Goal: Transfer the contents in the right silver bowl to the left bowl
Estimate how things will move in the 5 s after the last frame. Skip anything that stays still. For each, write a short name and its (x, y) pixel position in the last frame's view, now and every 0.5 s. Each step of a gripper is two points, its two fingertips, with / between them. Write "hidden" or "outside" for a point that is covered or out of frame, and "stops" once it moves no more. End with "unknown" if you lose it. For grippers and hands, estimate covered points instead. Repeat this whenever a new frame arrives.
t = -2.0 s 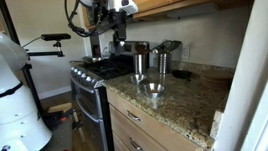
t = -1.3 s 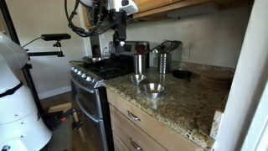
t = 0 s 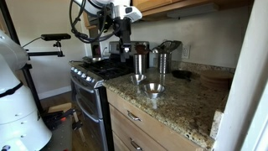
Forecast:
gripper: (128, 58)/(124, 61) (130, 63)/(127, 66) (137, 65)/(134, 67) (152, 65)/(146, 68) (162, 73)/(153, 73) (161, 75)/(150, 73) (158, 80)/(147, 77) (160, 85)/(149, 80) (160, 86)/(149, 81) (159, 89)/(148, 84) (162, 97)/(150, 90)

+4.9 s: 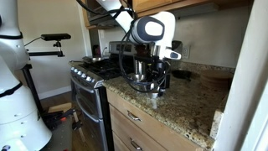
larger silver bowl: (154, 91) (154, 91) (154, 91) (154, 91) (157, 91) (157, 90) (155, 87) (153, 85) (154, 86) (153, 84) (153, 82)
gripper: (160, 96)/(149, 89) (165, 97)/(154, 90) (167, 100)/(156, 92) (166, 101)/(159, 96) (164, 100)/(162, 98) (165, 96)/(164, 96) (162, 93)/(161, 92) (159, 91)/(158, 90) (162, 89)/(161, 89) (163, 88)/(162, 88) (165, 86)/(164, 85)

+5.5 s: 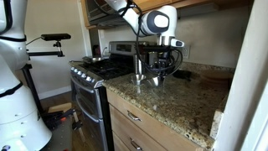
larger silver bowl: (153, 80) (150, 79) (148, 77) (146, 76) (144, 74) (142, 73) (142, 70) (142, 68) (142, 67) (141, 67) (140, 67)
gripper: (163, 81)/(162, 81) (161, 78)/(160, 78) (158, 77)/(157, 77) (158, 75)/(157, 75) (155, 73)/(154, 73) (154, 72)/(153, 72) (153, 69)/(152, 69) (153, 66)/(152, 66) (153, 65)/(152, 65) (152, 64)/(151, 65) (151, 64)/(150, 64)

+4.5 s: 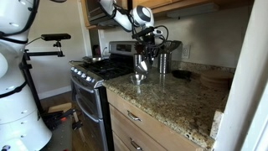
gripper: (152, 65)/(151, 65) (151, 64)/(150, 64) (149, 64)/(148, 64) (147, 62)/(146, 63) (147, 63)/(146, 63) (146, 63)/(145, 64) (146, 62)/(145, 63) stops

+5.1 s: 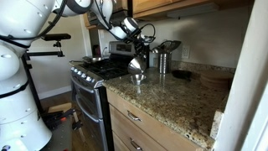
larger silver bowl: (137, 66) (139, 66) stops
gripper: (145, 61)/(144, 62) (147, 61)/(146, 62) (149, 60)/(148, 61) stops

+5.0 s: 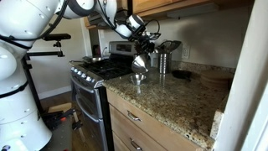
larger silver bowl: (140, 65) (141, 65) (140, 66) (138, 67) (137, 67) (134, 66) (133, 66) (134, 66) (136, 67) (138, 67) (138, 66)
gripper: (149, 59)/(148, 60) (148, 62)/(147, 63) (149, 62)/(148, 62) (147, 63)/(146, 63) (145, 63)/(144, 64) (143, 63)/(142, 63) (141, 62)/(141, 63) (142, 61)/(141, 61) (144, 62)/(143, 63) (146, 62)/(145, 63) (146, 60)/(145, 61)

